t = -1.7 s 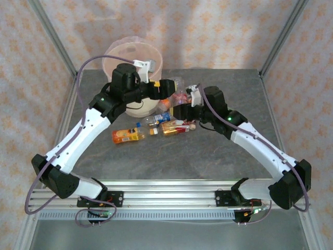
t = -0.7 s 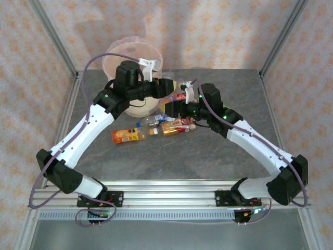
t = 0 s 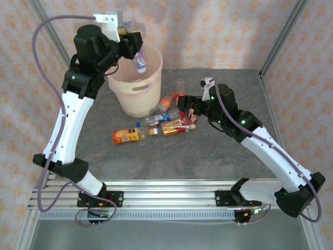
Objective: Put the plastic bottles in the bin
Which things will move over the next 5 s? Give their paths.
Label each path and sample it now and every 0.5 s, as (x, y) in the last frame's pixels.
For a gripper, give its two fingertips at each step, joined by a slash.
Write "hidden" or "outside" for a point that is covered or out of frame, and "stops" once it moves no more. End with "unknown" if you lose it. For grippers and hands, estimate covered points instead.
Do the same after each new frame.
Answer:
clear bottle with purple label: (136, 46) (129, 56) (125, 64) (123, 71) (120, 77) (120, 79) hidden hidden hidden hidden hidden
green-label bottle: hidden (222, 110) (222, 110) (222, 110) (222, 110) (222, 112) (220, 116) (218, 117) (218, 116) (216, 103) (207, 93)
robot's left gripper: (129, 32)/(139, 33) (123, 41)/(133, 42) (121, 52)/(132, 55) (116, 56)/(133, 61) (112, 50)/(133, 54) (108, 53)/(131, 56) (107, 59)/(130, 61) (108, 64)/(131, 65) (108, 64)/(130, 65) (110, 65)/(132, 63) (131, 67)/(151, 68)
robot's right gripper: (180, 99)/(199, 98) (218, 92)/(237, 100) (223, 98)/(240, 106) (218, 99)/(235, 105) (215, 99)/(231, 104) (212, 100)/(227, 104) (211, 108)/(226, 114) (209, 116)/(224, 121) (211, 120)/(222, 123) (213, 115)/(221, 117) (201, 100)/(210, 100)

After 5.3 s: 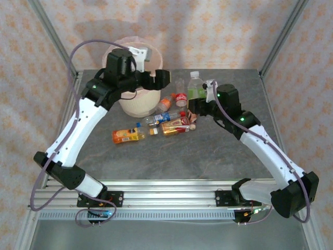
green-label bottle: (196, 92) (182, 93) (176, 94) (176, 92) (160, 73) (141, 50) (132, 48) (130, 62) (130, 76) (129, 80) (129, 80)
robot's left gripper: (150, 72)/(168, 74) (166, 73)/(180, 74) (172, 74)/(182, 75) (173, 73)/(178, 74) (169, 69)/(174, 69) (129, 32)/(135, 32) (120, 28)/(126, 28) (125, 46)/(130, 47) (127, 53)/(138, 54) (123, 50)/(139, 52) (105, 57)/(127, 56)
robot's right gripper: (190, 101)/(198, 99) (177, 104)/(185, 100) (170, 105)/(178, 101) (170, 104)/(178, 100) (167, 105)/(183, 97) (170, 102)/(187, 95) (174, 100)/(192, 95) (186, 98)/(206, 99) (199, 101)/(216, 109) (195, 108)/(209, 113) (193, 109)/(207, 114)

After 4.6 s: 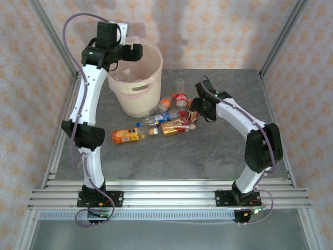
brown coffee bottle: (193, 112) (193, 112) (193, 112) (198, 114) (202, 116) (205, 119) (208, 121) (206, 110) (191, 99) (183, 93) (180, 93)
robot's left gripper: (119, 48)/(138, 50) (104, 64)/(125, 62) (98, 76)/(119, 71) (98, 76)/(118, 70) (98, 75)/(118, 69) (100, 76)/(120, 69) (101, 76)/(120, 69) (116, 76)/(135, 71) (148, 79)/(164, 77) (166, 83)/(179, 84) (175, 85)/(187, 86)
robot's right gripper: (195, 108)/(208, 114) (192, 109)/(206, 114) (189, 111)/(202, 114) (194, 112)/(206, 115) (195, 119)/(208, 123) (198, 121)/(209, 125) (203, 125)/(210, 127) (202, 111)/(209, 112) (184, 106)/(190, 105) (176, 101)/(180, 99) (172, 101)/(176, 99)

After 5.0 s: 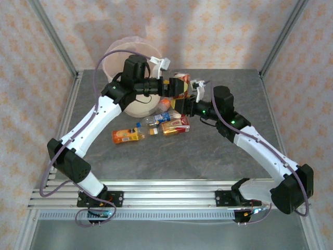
brown coffee bottle: (180, 93) (166, 75) (153, 56) (142, 49) (137, 61) (146, 79) stops
clear cola bottle with red label: (181, 97) (181, 97) (181, 97) (181, 97) (181, 97) (181, 97) (181, 97) (181, 97) (183, 97) (186, 97) (189, 98)
robot's left gripper: (175, 85)/(187, 86) (179, 83)/(185, 84) (154, 50)/(161, 51) (136, 45)/(144, 44) (132, 54)/(141, 54) (133, 59)/(149, 59) (125, 56)/(143, 55) (101, 61)/(123, 58) (93, 66)/(116, 61) stops
robot's right gripper: (172, 101)/(176, 99) (170, 99)/(177, 95) (173, 98)/(187, 95) (185, 92)/(204, 96) (187, 92)/(206, 96) (181, 93)/(199, 96) (179, 95)/(194, 98) (176, 95)/(191, 97) (178, 98)/(191, 99) (181, 99)/(193, 101) (184, 104)/(195, 104)

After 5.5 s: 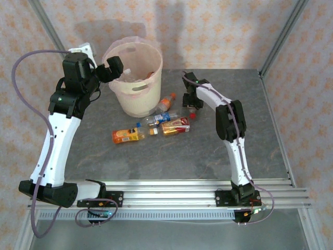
clear cola bottle with red label: (191, 99) (187, 92) (182, 85) (176, 81) (170, 81) (160, 75) (141, 60) (125, 49) (126, 58) (128, 64) (129, 66)
robot's left gripper: (95, 67)/(116, 60) (110, 65)/(129, 59) (149, 73)/(166, 70) (160, 72)/(175, 70) (167, 71)/(177, 69) (168, 68)/(174, 67) (132, 36)/(140, 36) (121, 29)/(130, 31) (121, 41)/(130, 43) (120, 48)/(137, 54) (122, 49)/(141, 56)
robot's right gripper: (187, 105)/(196, 105) (193, 91)/(204, 93) (179, 92)/(189, 92) (168, 90)/(175, 89) (161, 93)/(168, 92) (158, 95)/(170, 92) (170, 92)/(187, 91) (192, 96)/(212, 98) (201, 96)/(221, 99) (207, 93)/(227, 97) (215, 89)/(233, 96)

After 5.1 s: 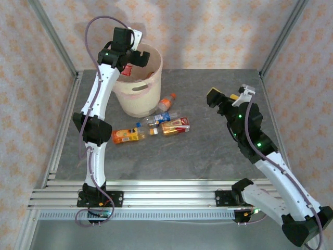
brown coffee bottle: (146, 79) (146, 79) (146, 79) (142, 81) (137, 83) (141, 82) hidden hidden hidden hidden hidden
clear cola bottle with red label: (129, 66) (131, 66) (132, 65) (129, 70) (125, 73) (132, 73) (136, 72) stops
cream bin with pink liner: (134, 77) (134, 77) (134, 77) (129, 80) (123, 81) (129, 80) (136, 79) stops
robot's left gripper: (125, 49)/(144, 56) (133, 47)/(151, 51) (136, 45)/(148, 48) (132, 48)/(143, 52) (130, 52)/(142, 59) (140, 56)/(150, 61) (137, 52)/(155, 59) (93, 38)/(121, 41) (86, 87)/(111, 83) (86, 96)/(110, 92) (88, 96)/(112, 92)
robot's right gripper: (214, 89)/(231, 95) (202, 91)/(221, 95) (209, 90)/(228, 96) (208, 91)/(227, 97) (210, 90)/(229, 97) (212, 89)/(231, 97) (212, 92)/(231, 101) (199, 102)/(217, 111) (184, 116)/(199, 126) (176, 122)/(191, 132) (173, 121)/(187, 130)

